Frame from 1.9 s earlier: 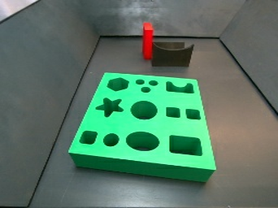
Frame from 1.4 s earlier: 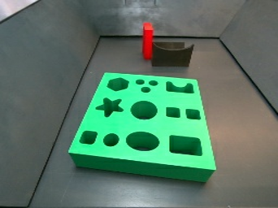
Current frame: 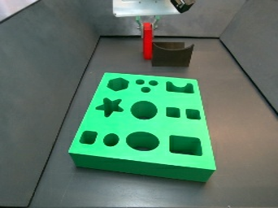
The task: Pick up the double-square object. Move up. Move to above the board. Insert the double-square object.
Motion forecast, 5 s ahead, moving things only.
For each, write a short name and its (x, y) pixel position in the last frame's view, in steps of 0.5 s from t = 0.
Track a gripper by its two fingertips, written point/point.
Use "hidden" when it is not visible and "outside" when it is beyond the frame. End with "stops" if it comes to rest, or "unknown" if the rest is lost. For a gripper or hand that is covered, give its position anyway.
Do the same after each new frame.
red double-square object: (148, 41) (147, 41) (146, 42) (150, 30) (154, 18) (159, 8) (163, 3) hidden hidden (128, 2) (124, 4)
gripper: (154, 37)/(143, 38) (153, 37)/(142, 38) (152, 38)/(141, 39) (154, 24)/(142, 24) (160, 12)/(148, 13) outside outside outside outside outside outside

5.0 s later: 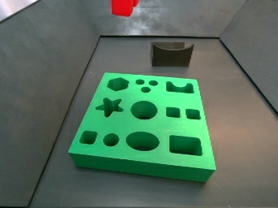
red double-square object: (124, 4) (132, 5) (140, 6) (154, 10) (168, 16) (180, 22) (193, 29) (195, 38) (197, 51) (192, 68) (185, 86)
gripper: outside outside outside outside outside (186, 20)/(174, 11) (194, 23)/(187, 14) (193, 23)/(191, 14) (195, 51)/(193, 40) (192, 71)/(190, 59) (183, 94)/(181, 80)

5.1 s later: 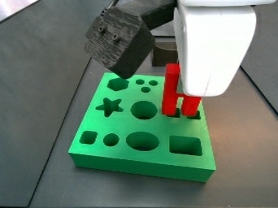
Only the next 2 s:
red double-square object: (184, 90) (184, 93) (184, 96) (176, 101) (174, 102)
green board with shaped holes: (144, 124) (142, 125) (141, 126) (133, 129) (133, 128)
gripper: (183, 94)/(181, 80) (193, 100)/(189, 85) (193, 95)/(190, 81) (170, 113)/(169, 97) (176, 110)/(174, 95)

